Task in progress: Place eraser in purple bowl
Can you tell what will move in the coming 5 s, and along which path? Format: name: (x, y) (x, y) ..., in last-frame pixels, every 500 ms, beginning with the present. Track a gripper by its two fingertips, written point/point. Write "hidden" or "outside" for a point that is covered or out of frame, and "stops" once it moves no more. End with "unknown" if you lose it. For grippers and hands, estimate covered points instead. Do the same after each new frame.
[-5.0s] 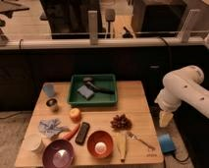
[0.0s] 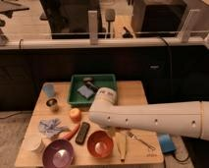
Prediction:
robot's right gripper: (110, 134)/(96, 113) (110, 135)/(94, 115) (109, 136)/(92, 118) (108, 137)/(90, 120) (108, 139)/(88, 123) (106, 140)/(86, 125) (104, 141)/(84, 127) (103, 141)/(82, 129) (102, 142)/(81, 130) (101, 142)/(80, 131) (100, 143)/(79, 132)

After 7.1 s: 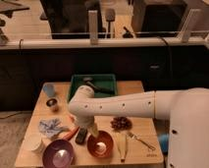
robot's right gripper: (94, 135)/(73, 126) (91, 133)/(70, 124) (89, 130)/(67, 123) (88, 129)/(67, 123) (90, 130)/(69, 125) (89, 131)/(73, 127) (87, 132)/(75, 129) (88, 132)/(75, 129) (92, 132)/(73, 128) (85, 128)/(76, 126) (84, 130)/(82, 130)

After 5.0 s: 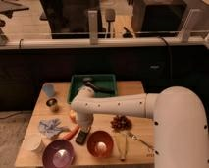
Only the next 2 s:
red bowl: (100, 144) (100, 144) (100, 144) (100, 143) (99, 139)
robot's right gripper: (84, 130)/(82, 130) (90, 132)/(76, 128) (92, 130)/(70, 124) (92, 129)/(71, 123) (93, 130)/(75, 125)

